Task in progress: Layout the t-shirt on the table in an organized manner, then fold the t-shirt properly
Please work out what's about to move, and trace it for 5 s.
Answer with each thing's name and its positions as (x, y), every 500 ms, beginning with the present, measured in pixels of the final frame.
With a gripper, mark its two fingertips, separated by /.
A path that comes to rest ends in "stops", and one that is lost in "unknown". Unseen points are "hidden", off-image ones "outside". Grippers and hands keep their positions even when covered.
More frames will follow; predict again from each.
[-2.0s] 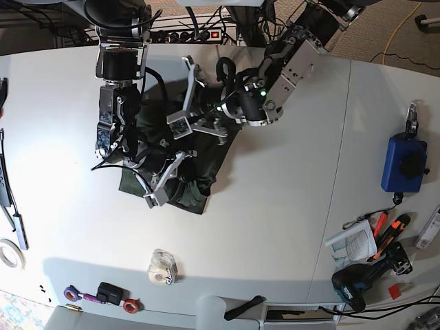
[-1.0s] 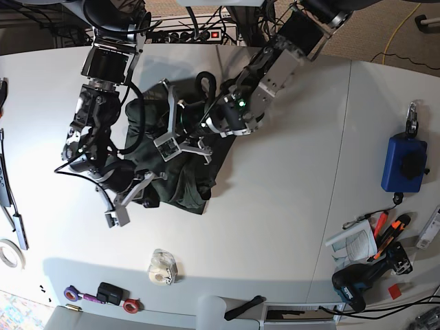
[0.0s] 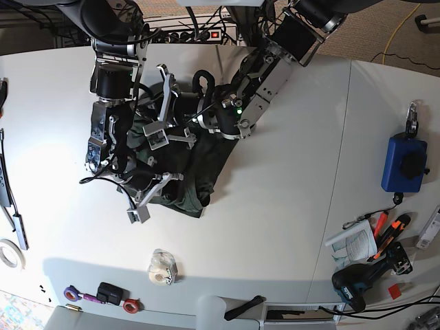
dark green t-shirt: (175, 149) (175, 149) (174, 151) (176, 153) (184, 162) (194, 170) (196, 170) (195, 169) (195, 169) (197, 169) (181, 166)
robot's left gripper: (138, 111)/(138, 110) (149, 145)/(149, 144) (174, 132)/(174, 131) (168, 115)/(168, 114) (195, 141)/(195, 140) (229, 160)/(228, 159) (254, 174)/(253, 174) (264, 199)/(264, 199) (257, 209)/(256, 208) (267, 190)/(267, 189) (289, 168)/(288, 168)
robot's right gripper: (178, 189)/(177, 190) (171, 190)/(171, 190) (125, 193)/(125, 193) (135, 209)/(135, 209) (144, 187)/(143, 187) (130, 158)/(129, 158) (141, 134)/(141, 134) (115, 170)/(115, 170) (140, 182)/(139, 183) (182, 190)/(182, 190) (196, 191)/(196, 191)

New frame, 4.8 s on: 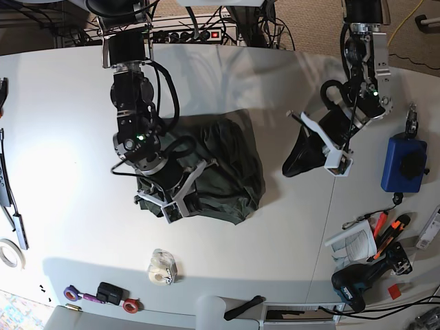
dark green t-shirt: (198, 169) (155, 163) (113, 156) (94, 152) (93, 124) (80, 124) stops
robot's left gripper: (287, 176)/(287, 176) (288, 167)/(288, 167) (288, 161)/(287, 161) (287, 161)/(287, 161) (287, 158)/(287, 157) (287, 158)/(287, 157) (288, 159)/(287, 159) (296, 171)/(295, 170) (367, 120)/(366, 119) (380, 44)/(380, 44) (380, 2)/(380, 2)
robot's right gripper: (199, 202)/(199, 202) (204, 174)/(204, 174) (111, 160)/(111, 161) (93, 150)/(92, 150) (88, 126)/(87, 126) (73, 128)/(73, 128) (73, 139)/(73, 139) (70, 188)/(69, 188) (108, 129)/(108, 130) (129, 49)/(129, 50) outside

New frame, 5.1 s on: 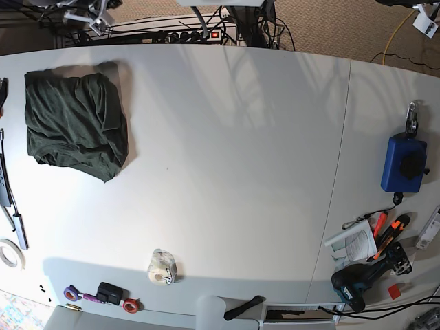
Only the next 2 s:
robot's left gripper: (380, 3)/(380, 2) outside outside (293, 7)/(292, 7) (297, 14)/(296, 14)
robot's right gripper: outside outside outside (156, 14)/(155, 14) (155, 13)/(154, 13)

